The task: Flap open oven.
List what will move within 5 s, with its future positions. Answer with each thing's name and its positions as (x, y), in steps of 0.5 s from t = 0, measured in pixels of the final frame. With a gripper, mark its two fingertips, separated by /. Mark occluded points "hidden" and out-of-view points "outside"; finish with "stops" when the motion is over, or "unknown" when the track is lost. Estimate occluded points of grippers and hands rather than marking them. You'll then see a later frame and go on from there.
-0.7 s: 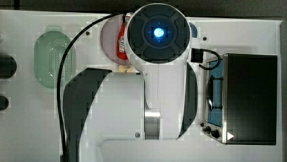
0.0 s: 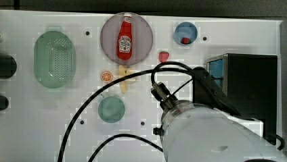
blue oven door: (215, 93) (215, 93) (215, 93) (215, 93) (215, 93) (215, 93) (215, 93) (213, 92) (205, 92) (194, 91) (191, 91)
gripper: (183, 120)/(163, 95) (173, 109)/(166, 101) (200, 115)/(191, 107) (244, 109)/(235, 105) (232, 102)/(224, 101) (224, 96)/(216, 95) (225, 97)/(217, 96) (220, 95)/(212, 95) (203, 91)/(196, 92) (179, 93)/(174, 94) (174, 97)/(170, 97)

